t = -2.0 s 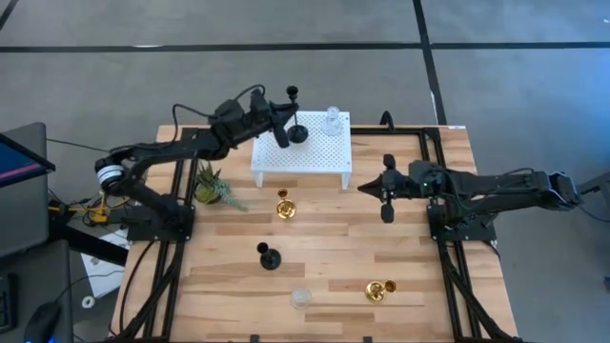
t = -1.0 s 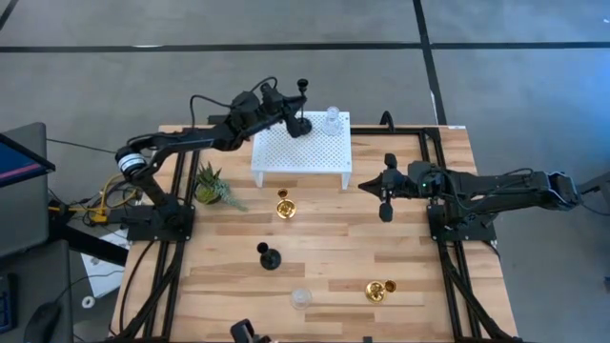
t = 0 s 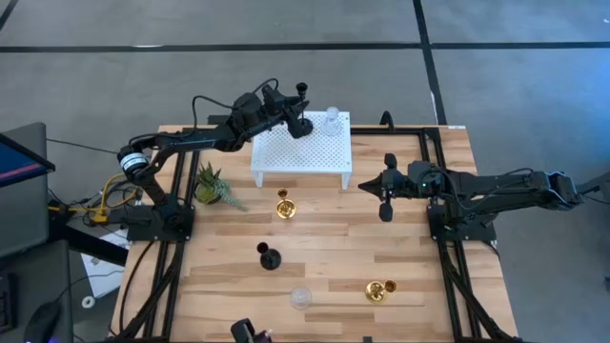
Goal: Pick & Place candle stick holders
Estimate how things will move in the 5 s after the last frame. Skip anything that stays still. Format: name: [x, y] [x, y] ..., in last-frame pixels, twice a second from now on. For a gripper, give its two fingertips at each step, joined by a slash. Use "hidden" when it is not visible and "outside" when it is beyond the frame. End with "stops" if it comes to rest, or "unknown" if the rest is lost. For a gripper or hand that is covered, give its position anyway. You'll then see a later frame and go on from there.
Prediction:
robot's left gripper: [304, 98]/[308, 102] [300, 96]/[306, 105] [285, 110]/[290, 119] [265, 160]/[265, 161] [258, 205]/[258, 205] stops
robot's right gripper: [358, 186]/[358, 186] [358, 186]/[358, 186] [358, 186]/[358, 186] [358, 186]/[358, 186] [358, 186]/[358, 186] [358, 187]/[358, 187] [377, 229]/[377, 229] [390, 252]/[390, 252] [395, 268]/[395, 268] [396, 280]/[396, 280] [387, 290]/[386, 283]

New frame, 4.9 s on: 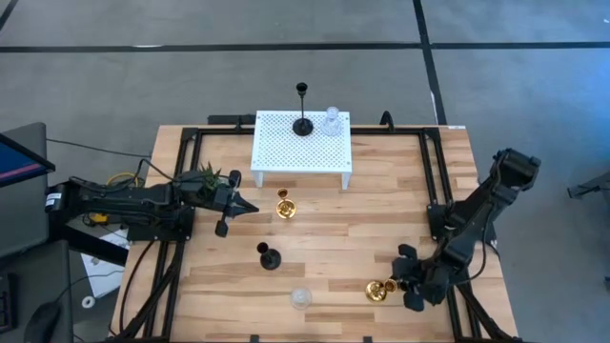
tall gold candlestick holder: [380, 291] [380, 291] [380, 291] [372, 282] [359, 253] [344, 223] [339, 202] stops
robot's left gripper: [259, 210]/[259, 210] [259, 209]/[259, 210] [259, 210]/[259, 210] [259, 209]/[259, 210] [260, 209]/[260, 209] [278, 197]/[278, 197] [305, 199]/[305, 199] [327, 190]/[327, 190] [332, 188]/[332, 189] [338, 186]/[336, 196] [341, 186]/[340, 197]
robot's right gripper: [389, 286]/[389, 281] [380, 297]/[377, 283] [378, 293]/[377, 290] [373, 286]/[373, 285] [357, 257]/[357, 257] [342, 225]/[342, 225] [337, 204]/[337, 204] stops

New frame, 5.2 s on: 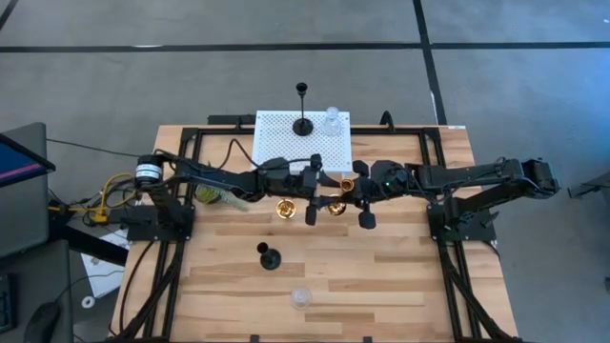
tall gold candlestick holder: [339, 198] [339, 198] [339, 198] [333, 192] [325, 185] [312, 169] [292, 138] [273, 107] [270, 107] [266, 110] [267, 112]
robot's left gripper: [346, 187]/[345, 198] [348, 186]/[347, 195] [347, 190]/[347, 191] [347, 193]/[347, 194] [342, 191]/[342, 192] [310, 151]/[310, 152] [278, 109]/[278, 110] [274, 95]/[275, 96] [268, 94]/[269, 94] [265, 99]/[265, 99] [265, 100]/[266, 100]
robot's right gripper: [337, 200]/[337, 200] [337, 201]/[337, 201] [337, 200]/[337, 200] [337, 202]/[336, 199] [351, 202]/[351, 198] [362, 198]/[362, 198] stops

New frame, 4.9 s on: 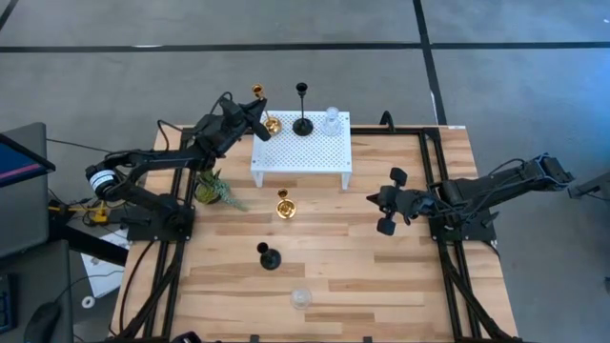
robot's left gripper: [265, 99]/[266, 100] [266, 101]/[268, 103] [264, 99]/[269, 103] [262, 98]/[271, 104] [265, 102]/[274, 111] [263, 115]/[268, 120] [262, 121]/[263, 122] [259, 128]/[259, 128] [267, 128]/[267, 128] [264, 122]/[264, 122] [264, 160]/[264, 160]

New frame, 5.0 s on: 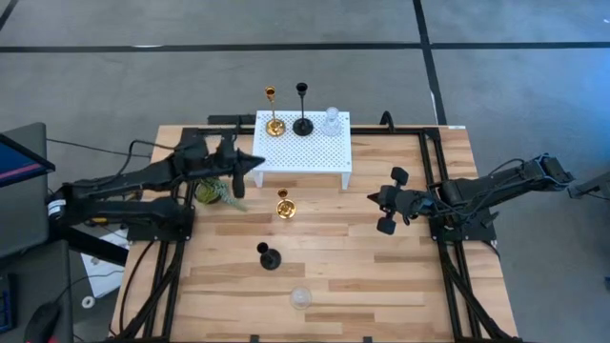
robot's left gripper: [264, 160]/[264, 160] [259, 203]/[259, 203] [258, 214]/[258, 214] [255, 226]/[255, 226] [256, 217]/[256, 217] [262, 212]/[262, 212] [275, 206]/[275, 206] [277, 205]/[277, 206] [281, 203]/[282, 205] [286, 198]/[288, 210] [288, 199]/[290, 208]
robot's right gripper: [368, 197]/[368, 197] [366, 197]/[366, 197] [358, 211]/[358, 211] [346, 227]/[346, 227] [340, 227]/[340, 227] stops

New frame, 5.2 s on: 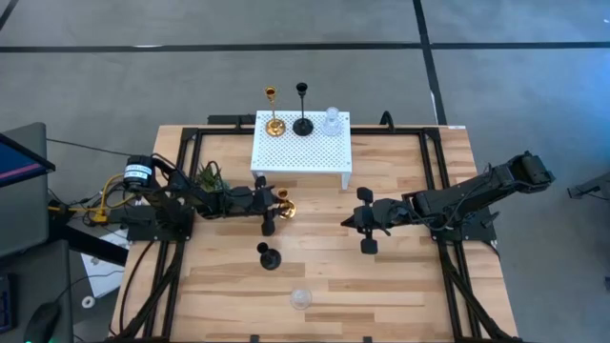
short gold candlestick holder: [285, 205] [281, 203] [277, 202] [276, 176] [273, 148] [273, 140] stops
robot's left gripper: [289, 202]/[290, 207] [288, 206]/[288, 207] [280, 199]/[280, 200] [281, 171]/[281, 172] [273, 143]/[274, 143] [277, 139]/[278, 139] [277, 137]/[277, 138] [276, 139]/[276, 140] [274, 139]/[275, 140] [272, 136]/[276, 141] [266, 132]/[272, 140]

